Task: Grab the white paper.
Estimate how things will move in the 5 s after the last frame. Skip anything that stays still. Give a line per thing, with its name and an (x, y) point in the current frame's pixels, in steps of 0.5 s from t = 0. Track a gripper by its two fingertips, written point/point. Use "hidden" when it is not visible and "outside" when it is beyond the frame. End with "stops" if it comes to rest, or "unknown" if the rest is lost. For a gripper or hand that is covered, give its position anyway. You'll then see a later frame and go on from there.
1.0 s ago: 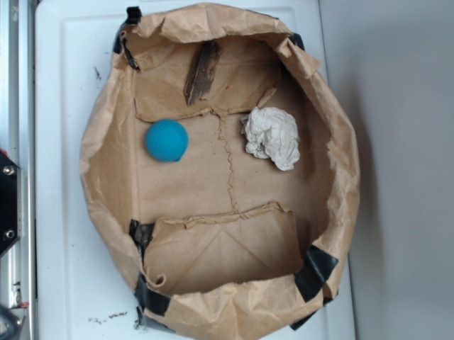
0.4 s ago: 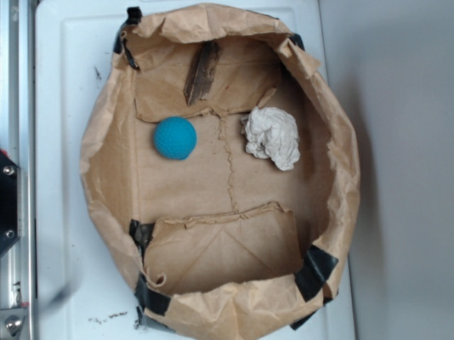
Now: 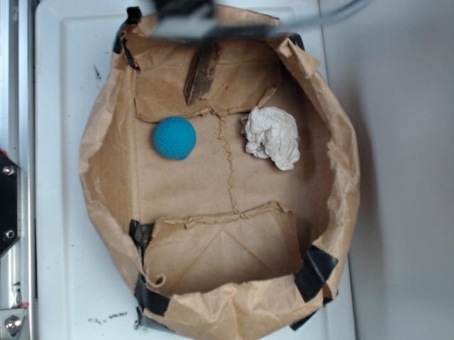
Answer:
blue dimpled ball: (175, 138) (175, 138) (175, 138) (175, 138) (176, 138) (177, 137) (177, 137) (177, 137) (180, 136) (191, 135) (199, 133)
robot's right gripper: outside/(219, 41) outside/(273, 14) (260, 16)/(240, 102) (271, 81)/(251, 153) (278, 74)/(259, 136) (277, 71)/(258, 133) (247, 103)/(214, 169) (271, 135)/(242, 195) (307, 124)/(284, 181) (309, 128)/(293, 169) (309, 147)/(302, 164)

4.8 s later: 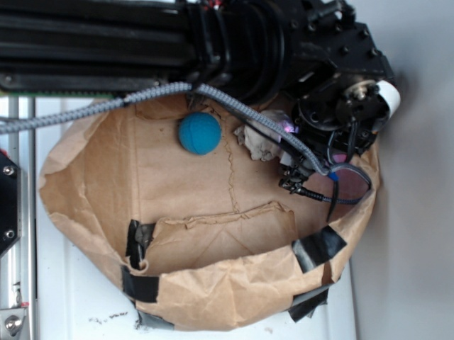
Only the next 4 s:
crumpled white paper: (267, 135) (263, 132) (264, 132) (266, 132) (266, 133) (267, 133) (269, 134) (272, 135) (265, 119)
blue dimpled ball: (199, 133) (199, 133) (198, 134) (198, 134) (198, 134) (199, 133) (199, 133) (199, 133) (179, 138)
robot's right gripper: (311, 141)/(302, 165) (302, 121)/(295, 137) (275, 89)/(262, 107) (281, 80)/(252, 122) (284, 105)/(249, 160) (281, 117)/(250, 171) (280, 127)/(261, 163) (282, 134)/(267, 164) (277, 126)/(260, 156)

